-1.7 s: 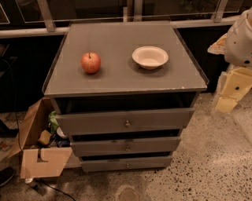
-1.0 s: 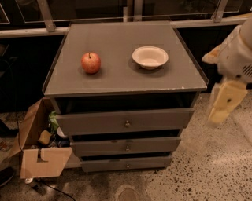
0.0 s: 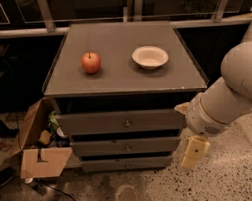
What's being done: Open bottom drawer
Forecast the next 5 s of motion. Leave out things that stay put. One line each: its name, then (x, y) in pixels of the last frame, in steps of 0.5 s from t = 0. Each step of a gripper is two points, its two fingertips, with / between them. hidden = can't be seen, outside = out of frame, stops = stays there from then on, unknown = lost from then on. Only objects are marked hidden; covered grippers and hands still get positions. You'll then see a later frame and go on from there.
robot gripper: (184, 170)/(175, 108) (177, 192)/(169, 131) (171, 199)/(165, 145) (168, 199)/(162, 154) (165, 199)/(161, 164) (159, 199)/(156, 165) (154, 199)/(152, 167) (148, 199)/(148, 169) (145, 199)/(146, 170) (141, 199)/(144, 171) (138, 199)/(143, 172)

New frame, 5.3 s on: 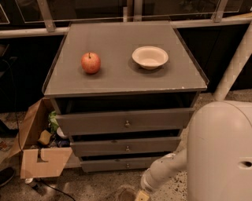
robot gripper: (135, 199)/(143, 173) (134, 199)/(142, 173) (131, 199)/(141, 171) (130, 199)/(140, 167) (130, 195)/(140, 163) (129, 192)/(141, 161) (131, 187)/(144, 158) (132, 187)/(144, 159) (133, 186)/(145, 160) (133, 185)/(145, 159) (132, 182)/(144, 157)

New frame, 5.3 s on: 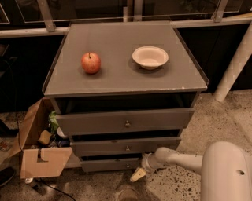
grey wooden drawer with knob: (127, 163) (127, 163) (127, 164) (127, 165) (127, 167) (127, 168) stops
robot gripper: (132, 181)/(143, 155) (132, 181)/(142, 156) (132, 183)/(142, 157) (133, 186)/(144, 159) (136, 190)/(147, 163) (140, 194)/(151, 167) (144, 199)/(155, 177) (142, 199)/(153, 174) (139, 192)/(151, 164) (139, 190)/(150, 162) (138, 187)/(148, 159)

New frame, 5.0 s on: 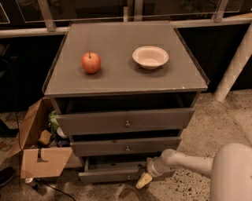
robot gripper: (138, 187)/(148, 159) (138, 188)/(148, 160) (137, 190)/(147, 163) (138, 193)/(148, 168) (144, 198)/(152, 176) (148, 199)/(155, 181) (146, 199)/(155, 176) (144, 199)/(154, 171) (143, 199)/(152, 172) (141, 199)/(150, 172) (140, 199)/(148, 172)

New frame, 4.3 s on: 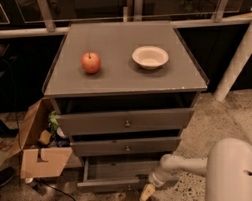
robot gripper: (142, 199)/(151, 172) (141, 199)/(149, 172) (140, 199)/(148, 173) (141, 199)/(149, 176) (143, 199)/(150, 179) (157, 199)/(164, 190) (171, 199)/(178, 199) (159, 199)/(166, 193) (148, 199)/(155, 180) (144, 199)/(152, 177) (142, 199)/(150, 176)

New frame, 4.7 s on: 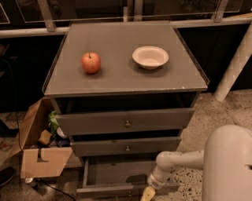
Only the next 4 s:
grey wooden drawer with knob: (127, 177) (127, 177) (127, 177) (127, 177) (127, 177) (127, 177) (127, 178) (127, 181) (128, 185)
robot gripper: (143, 199)/(151, 175) (142, 199)/(149, 176) (140, 199)/(148, 177) (139, 199)/(147, 178) (139, 199)/(146, 179) (138, 199)/(145, 181) (139, 199)/(145, 185) (140, 199)/(146, 190) (146, 199)/(152, 199)

